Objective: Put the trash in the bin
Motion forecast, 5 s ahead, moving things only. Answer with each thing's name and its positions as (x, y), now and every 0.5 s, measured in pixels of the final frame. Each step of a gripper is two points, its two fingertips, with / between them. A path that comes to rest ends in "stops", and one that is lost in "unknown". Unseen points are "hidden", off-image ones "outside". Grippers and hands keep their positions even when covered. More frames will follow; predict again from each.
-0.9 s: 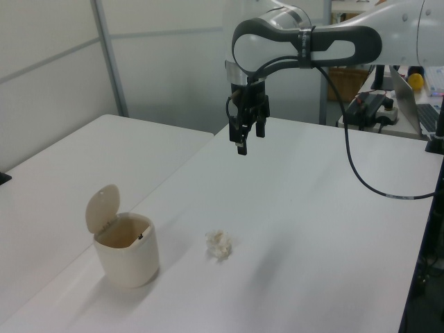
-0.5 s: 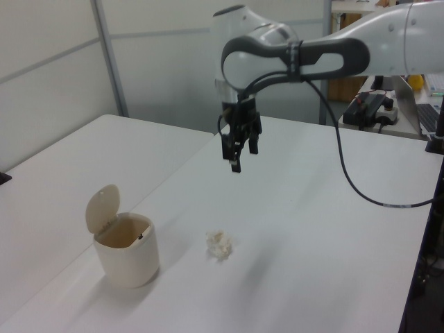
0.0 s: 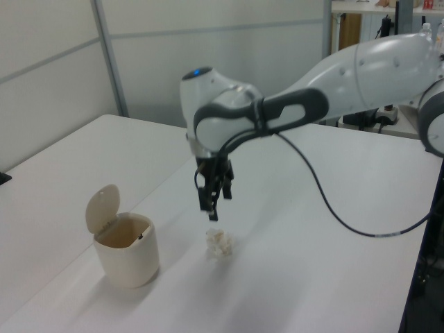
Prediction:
crumpled white tissue: (219, 245) (219, 245) (219, 240) (218, 237) (193, 212) (152, 201) (117, 206) hidden hidden hidden hidden
gripper: (227, 200)/(214, 220) (216, 231)/(209, 245) (212, 231)/(212, 232) (212, 228)/(212, 228) (201, 195)/(201, 195) (147, 178)/(146, 178) (121, 205)/(120, 206) (155, 208)/(143, 222) (216, 197)/(201, 218) (246, 156)/(229, 175) (263, 131)/(244, 150)

